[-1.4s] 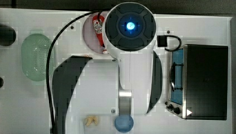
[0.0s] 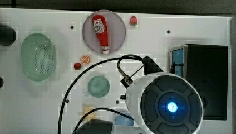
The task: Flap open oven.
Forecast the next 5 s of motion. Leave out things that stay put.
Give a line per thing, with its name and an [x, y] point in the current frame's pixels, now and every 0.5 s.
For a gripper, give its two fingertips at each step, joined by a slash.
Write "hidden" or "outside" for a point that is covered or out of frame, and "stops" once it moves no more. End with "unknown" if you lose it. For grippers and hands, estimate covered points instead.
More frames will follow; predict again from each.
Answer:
blue oven door with black handle: [177, 76] [177, 76] [177, 76] [177, 76] [177, 76] [177, 76] [177, 76] [171, 76] [166, 76] [160, 75] [156, 75]
gripper: [140, 98]/[134, 91] [154, 88]/[147, 83] [167, 89]/[160, 86] [182, 83]/[175, 82] [183, 82]/[176, 80] [183, 81]/[177, 79] [181, 80]/[176, 79] [180, 79]/[173, 79] [166, 76]/[160, 76] [149, 75]/[145, 76] [143, 80]/[139, 80]

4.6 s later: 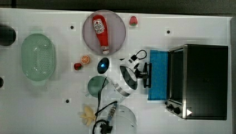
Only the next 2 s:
gripper: [146, 77]/[141, 77] [143, 79]/[139, 80] [142, 76]/[138, 76] [136, 63]/[131, 60] [132, 61]/[127, 57]

